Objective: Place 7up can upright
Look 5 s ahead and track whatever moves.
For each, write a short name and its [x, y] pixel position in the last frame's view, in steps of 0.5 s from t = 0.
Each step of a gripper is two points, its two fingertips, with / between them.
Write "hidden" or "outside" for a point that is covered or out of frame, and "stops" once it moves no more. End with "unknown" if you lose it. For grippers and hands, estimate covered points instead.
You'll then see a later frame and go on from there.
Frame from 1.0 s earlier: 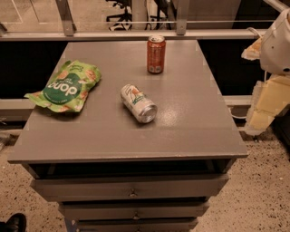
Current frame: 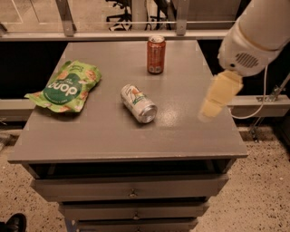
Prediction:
silver and green 7up can: [139, 103] [139, 103] [139, 103] [139, 103] [139, 103] [139, 103] [139, 103] [142, 98] [145, 87] [144, 74] [146, 69]
robot gripper with yellow fingers: [204, 119]/[220, 57] [169, 113]/[189, 59] [139, 111]/[164, 63] [120, 110]/[150, 67] [112, 110]/[148, 72] [108, 110]/[147, 78] [115, 111]/[150, 87] [126, 102]/[146, 87] [128, 91]/[147, 77] [126, 75]/[144, 61] [129, 68]/[145, 53]

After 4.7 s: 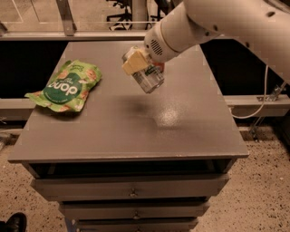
silver and green 7up can: [143, 70] [147, 69] [146, 68] [143, 68] [142, 72] [143, 79] [145, 86] [147, 91] [149, 94] stops
robot gripper with yellow fingers: [126, 70]/[143, 56] [131, 67]/[145, 52] [130, 65]/[145, 50] [128, 65]/[143, 50] [128, 71]/[144, 54] [129, 79]/[146, 60] [132, 86]/[148, 67] [135, 92]/[151, 73] [137, 95]/[153, 76] [144, 101]/[162, 78] [160, 110]/[178, 74]

